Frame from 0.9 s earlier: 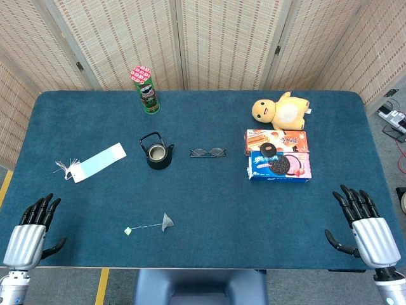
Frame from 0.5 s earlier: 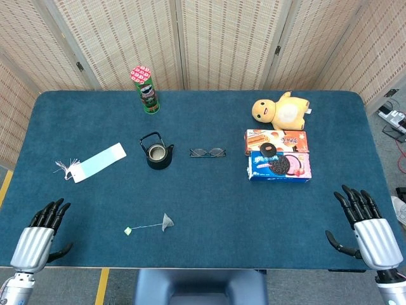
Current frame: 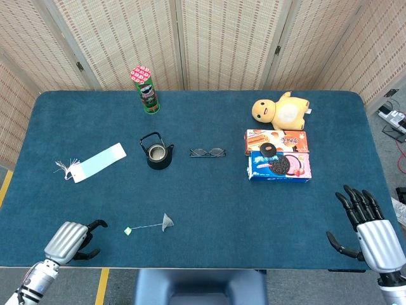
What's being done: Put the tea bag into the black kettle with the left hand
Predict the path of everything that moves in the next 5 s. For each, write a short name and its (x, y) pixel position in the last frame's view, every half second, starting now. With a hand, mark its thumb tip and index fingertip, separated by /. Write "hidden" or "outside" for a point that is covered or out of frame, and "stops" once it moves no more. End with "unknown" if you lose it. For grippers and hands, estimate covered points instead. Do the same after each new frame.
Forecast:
pyramid tea bag with string and tag: (166, 222) (166, 222) (166, 222) (166, 222) (166, 222) (166, 222) (166, 222) (146, 207) (168, 187) (154, 156) (157, 159)
left robot hand: (99, 250)/(107, 226) (117, 241)/(126, 220) (126, 236)/(132, 222) (127, 234)/(131, 227) (129, 233)/(131, 228) (127, 233)/(128, 228) (131, 223)/(133, 218) (137, 195)/(139, 191) (145, 167)/(147, 162) (148, 145)/(149, 140) (144, 135)/(146, 131)
right robot hand: (328, 233)/(336, 193) (329, 230)/(338, 191) (332, 228)/(342, 189) (331, 227)/(341, 189) (332, 227)/(342, 188) (331, 226)/(340, 188) (331, 226)/(340, 187) (334, 224)/(344, 185) (339, 218)/(351, 179) (346, 210)/(360, 173) (348, 205)/(362, 170)

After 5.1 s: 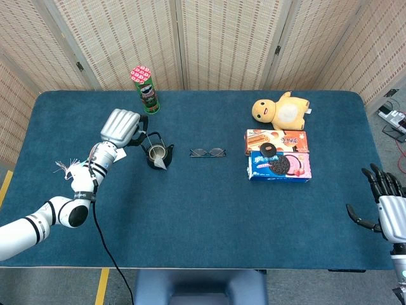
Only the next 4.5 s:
pyramid tea bag with string and tag: (159, 162) (148, 157) (158, 150) (157, 152) stops
left robot hand: (143, 134)/(145, 130) (143, 132)/(144, 128) (144, 133)/(145, 129) (138, 154)/(139, 150) (139, 186)/(142, 161) (139, 197)/(147, 158) (140, 182)/(151, 147) (141, 184)/(152, 149) (140, 189)/(153, 156) (145, 190)/(154, 158)
right robot hand: (348, 205)/(362, 169) (344, 204)/(358, 168) (341, 205)/(354, 169) (339, 207)/(350, 171) (336, 209)/(347, 172) stops

